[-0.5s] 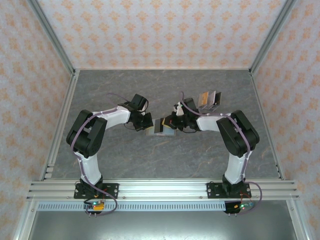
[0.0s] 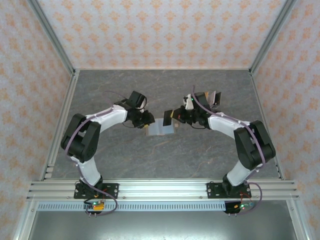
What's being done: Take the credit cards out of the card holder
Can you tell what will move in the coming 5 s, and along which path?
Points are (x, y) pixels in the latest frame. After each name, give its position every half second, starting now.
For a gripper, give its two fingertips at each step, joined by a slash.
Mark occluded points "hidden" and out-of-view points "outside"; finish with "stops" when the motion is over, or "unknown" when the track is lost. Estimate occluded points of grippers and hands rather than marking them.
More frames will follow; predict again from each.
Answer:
black credit card: (168, 118) (167, 109) (166, 101) (167, 99) (172, 97) (218, 98) stops
robot's left gripper: (149, 125)/(153, 123) (156, 113)/(163, 106) (163, 105)/(164, 104) (164, 101)/(164, 101) (159, 109)/(164, 101) (137, 116)/(150, 107) (131, 118)/(145, 110) (132, 118)/(146, 110) (133, 119)/(147, 110) (133, 119)/(147, 110) (134, 121)/(148, 112)
robot's right gripper: (172, 116)/(172, 116) (172, 105)/(172, 105) (171, 101)/(171, 101) (170, 95)/(170, 98) (174, 93)/(174, 93) (221, 90)/(221, 90) (226, 91)/(226, 91) (223, 94)/(223, 94) (222, 93)/(222, 93) (219, 92)/(223, 93) (206, 90)/(214, 94)

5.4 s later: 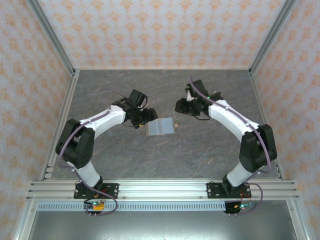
robot's left gripper: (144, 124)/(155, 118) (147, 128)/(155, 124) (147, 129)/(154, 125) (149, 128)/(153, 126) (150, 127)/(154, 125) (130, 111)/(143, 105) (88, 116)/(107, 109) (83, 120)/(101, 115) (88, 115)/(106, 111) (93, 113)/(111, 110) (95, 112)/(112, 110)
robot's right gripper: (178, 109)/(185, 110) (168, 125)/(174, 126) (170, 127)/(173, 128) (169, 127)/(171, 128) (165, 127)/(168, 127) (179, 101)/(194, 104) (224, 99)/(243, 107) (224, 111)/(241, 117) (219, 109)/(236, 114) stops

